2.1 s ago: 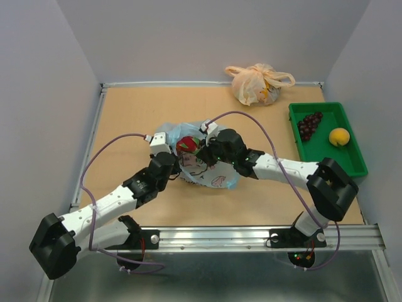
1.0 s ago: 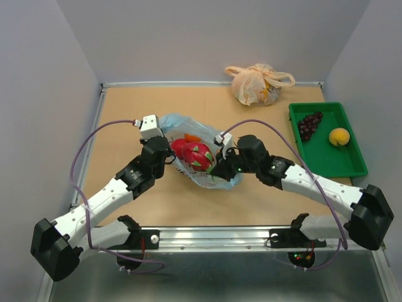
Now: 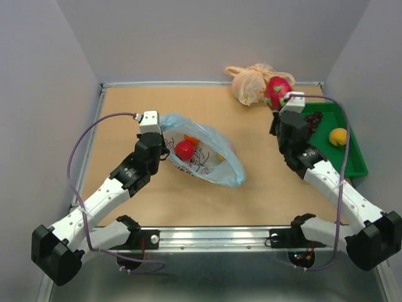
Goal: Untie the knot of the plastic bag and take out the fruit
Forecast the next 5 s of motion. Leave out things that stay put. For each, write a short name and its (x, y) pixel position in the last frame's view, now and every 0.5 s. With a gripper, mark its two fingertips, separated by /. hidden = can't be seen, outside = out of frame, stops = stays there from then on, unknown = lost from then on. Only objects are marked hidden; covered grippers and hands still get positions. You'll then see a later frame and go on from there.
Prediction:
light blue plastic bag: (202, 150) (202, 150) (201, 149) (201, 152) (200, 159) (199, 158) (199, 154) (202, 151) (201, 147) stops
pink dragon fruit: (278, 94) (346, 115) (334, 121) stops
red apple: (184, 150) (185, 150) (185, 150) (185, 150) (184, 154) (183, 153) (182, 152) (188, 155) (201, 152) (258, 111) hidden
yellow round fruit: (339, 137) hidden hidden (344, 151) stops
robot's left gripper: (159, 136)/(161, 136) (159, 135)/(161, 135) (159, 134)/(160, 134) (164, 140)/(166, 140) (169, 158)/(170, 158) (171, 159)/(172, 159) (173, 159)/(174, 159) (168, 158)/(169, 158) (163, 146)/(165, 146) (160, 144)/(162, 144) (159, 143)/(160, 143)
robot's right gripper: (274, 116)/(274, 116) (327, 121)/(328, 121) (316, 103)/(334, 115) (226, 118)/(245, 112) (187, 168)/(199, 157) (178, 161)/(196, 155) (174, 151)/(187, 150) (183, 159)/(195, 155) (196, 158)/(208, 150) (249, 114)/(266, 115) (318, 119)/(330, 129)

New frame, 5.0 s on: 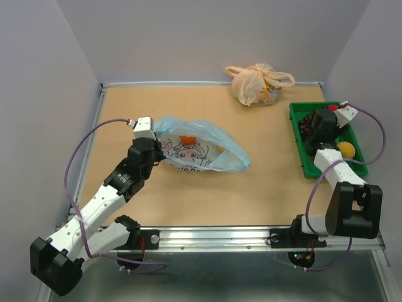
light blue plastic bag: (202, 144) (202, 145) (204, 149) (207, 144) (205, 154) (208, 155) (211, 150) (212, 149) (211, 144) (213, 140) (212, 141)
orange: (188, 137) (188, 137) (189, 138) (189, 137) (208, 149) (214, 154) (210, 151) (209, 150) (211, 144) (279, 119) hidden
robot's left gripper: (159, 143)/(160, 143) (160, 143)/(162, 143) (174, 156)/(175, 156) (175, 148)/(175, 148) (200, 155)/(200, 155) (185, 164)/(185, 164) (188, 159)/(188, 159) (189, 159)/(189, 159) (176, 147)/(176, 147) (169, 142)/(169, 142) (168, 141)/(168, 141)
robot's right gripper: (318, 119)/(330, 129) (311, 120)/(326, 135) (227, 138)/(244, 132) (200, 161)/(214, 152) (210, 159)/(227, 154) (205, 156)/(222, 149) (199, 147)/(217, 141) (197, 144)/(212, 139) (200, 149)/(214, 140) (266, 118)/(285, 121) (314, 132)/(330, 145)

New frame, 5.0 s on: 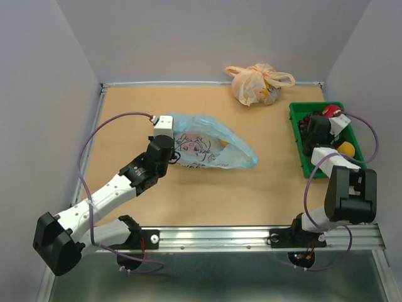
light blue plastic bag: (212, 141) (212, 142) (212, 142) (207, 145) (208, 155) (210, 157) (210, 157) (210, 152) (211, 148) (211, 147) (206, 148)
peach: (227, 139) (227, 139) hidden (206, 148) (184, 157) (184, 152) (184, 152) (184, 151) (185, 150) (197, 146) (224, 124)
robot's left gripper: (168, 141)/(168, 141) (170, 142)/(170, 142) (171, 146)/(171, 146) (171, 148)/(171, 148) (174, 151)/(174, 151) (174, 151)/(174, 151) (175, 151)/(175, 151) (175, 152)/(175, 152) (175, 151)/(175, 151) (166, 147)/(166, 147) (163, 145)/(163, 145)
robot's right gripper: (314, 132)/(330, 145) (284, 115)/(304, 123) (218, 139)/(234, 131) (226, 136)/(226, 136) (215, 152)/(215, 152) (213, 151)/(232, 141) (184, 160)/(201, 150) (179, 152)/(197, 149) (175, 152)/(188, 149) (186, 159)/(198, 153) (246, 118)/(263, 117)

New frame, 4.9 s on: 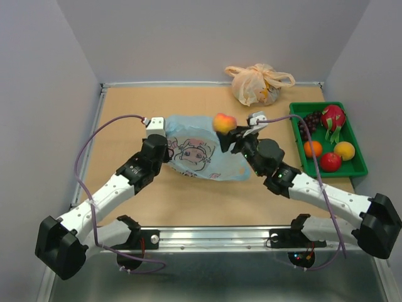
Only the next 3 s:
light blue plastic bag: (207, 148) (205, 147) (200, 147) (194, 148) (185, 151) stops
orange: (313, 148) (313, 148) (312, 151) (313, 156) stops
peach: (224, 124) hidden hidden (323, 145) stops
robot's left gripper: (163, 146)/(163, 146) (163, 144)/(163, 144) (160, 142)/(160, 142) (155, 139)/(155, 139) (132, 144)/(149, 140) (76, 161)/(95, 155) (75, 165)/(94, 156)
robot's right gripper: (217, 131)/(233, 126) (314, 117)/(328, 127) (322, 122)/(337, 137) (339, 102)/(358, 118) (331, 141)/(355, 147) (332, 151)/(358, 157) (328, 151)/(355, 156)

